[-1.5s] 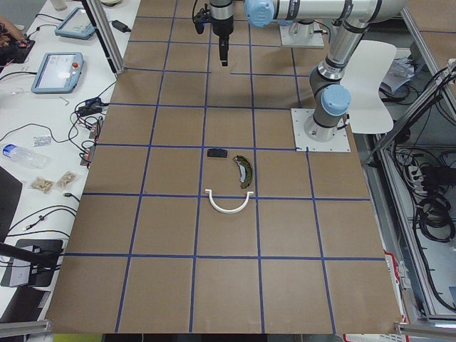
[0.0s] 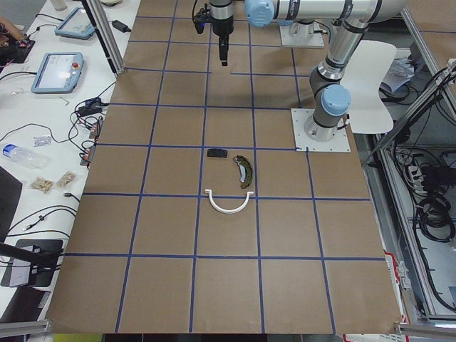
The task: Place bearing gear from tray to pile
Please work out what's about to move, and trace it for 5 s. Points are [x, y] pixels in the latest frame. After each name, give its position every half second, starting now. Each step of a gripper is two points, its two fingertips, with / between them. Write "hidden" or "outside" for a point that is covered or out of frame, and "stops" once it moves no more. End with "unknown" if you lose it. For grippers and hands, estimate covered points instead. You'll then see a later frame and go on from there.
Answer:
small black bearing gear: hidden hidden hidden hidden hidden hidden [229, 56] [230, 63] [230, 73] [231, 81] [231, 81]
robot's left gripper: [225, 66]/[226, 52] [225, 66]/[226, 52] [225, 67]/[226, 53] [225, 68]/[226, 54] [225, 68]/[226, 54] [225, 68]/[226, 54] [225, 68]/[226, 54] [224, 67]/[225, 53] [220, 66]/[221, 52] [220, 62]/[222, 48] [224, 57]/[228, 44]
robot's right gripper: outside outside outside outside outside [216, 19]/[216, 16] [226, 49]/[226, 46] [234, 74]/[235, 71] [227, 76]/[230, 70] [213, 44]/[218, 35] [213, 7]/outside

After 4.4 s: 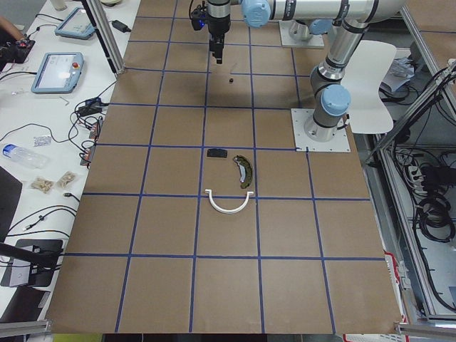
small black bearing gear: [231, 81] [231, 81] [231, 81] [231, 81] [231, 81] [231, 81] [231, 80] [229, 80] [222, 82] [207, 97] [207, 135]
robot's left gripper: [220, 64]/[221, 49] [223, 57]/[226, 43] [228, 64]/[232, 52] [233, 73]/[237, 61] [232, 79]/[236, 67] [232, 82]/[236, 71] [232, 84]/[236, 75] [234, 82]/[235, 79] [225, 82]/[226, 79] [204, 99]/[204, 95] [204, 139]/[205, 135]
robot's right gripper: [215, 55]/[220, 46] [212, 16]/[216, 8] outside outside outside outside outside outside outside outside outside

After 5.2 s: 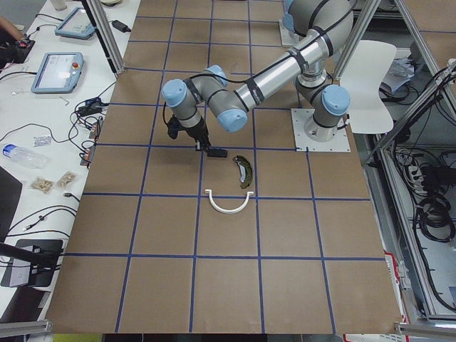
small black bearing gear: [207, 150] [220, 171] [223, 178] stops
small black bearing gear: hidden [216, 18] [220, 52] [223, 70] [225, 81] hidden [225, 81] stops
robot's left gripper: [209, 151]/[209, 147] [222, 171]/[222, 167] [225, 179]/[225, 175] [225, 183]/[225, 174] [215, 177]/[215, 158] [199, 126]/[199, 109] [202, 82]/[204, 69] [213, 73]/[217, 61] [221, 83]/[224, 71] [225, 86]/[228, 74] [225, 86]/[227, 76]
robot's right gripper: outside [217, 17]/[218, 14] [222, 52]/[222, 49] [227, 77]/[227, 74] [222, 75]/[223, 68] [209, 41]/[209, 32] [213, 9]/[213, 0] outside stops

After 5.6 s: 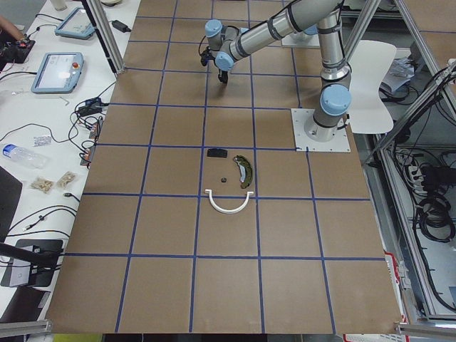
small black bearing gear: [225, 81] [221, 81] [207, 91] [208, 126] [213, 160] [219, 165] [225, 171] [228, 174] stops
robot's left gripper: [226, 85]/[227, 79] [222, 83]/[223, 80] [208, 90]/[209, 87] [205, 134]/[206, 130] [215, 164]/[216, 159] [223, 174]/[224, 170] [228, 177]/[229, 172] [226, 179]/[228, 168] [217, 172]/[221, 157] [206, 140]/[208, 123] [205, 94]/[208, 78]

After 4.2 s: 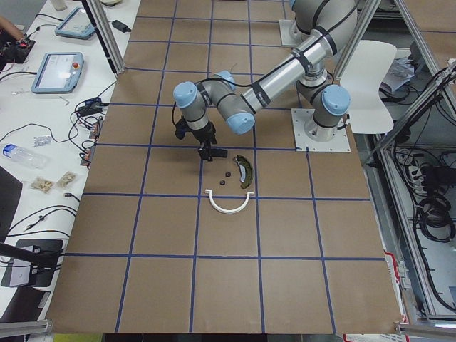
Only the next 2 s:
robot's left gripper: [211, 160]/[215, 144] [202, 118]/[205, 102] [212, 78]/[215, 64] [222, 63]/[225, 50] [225, 60]/[227, 47]

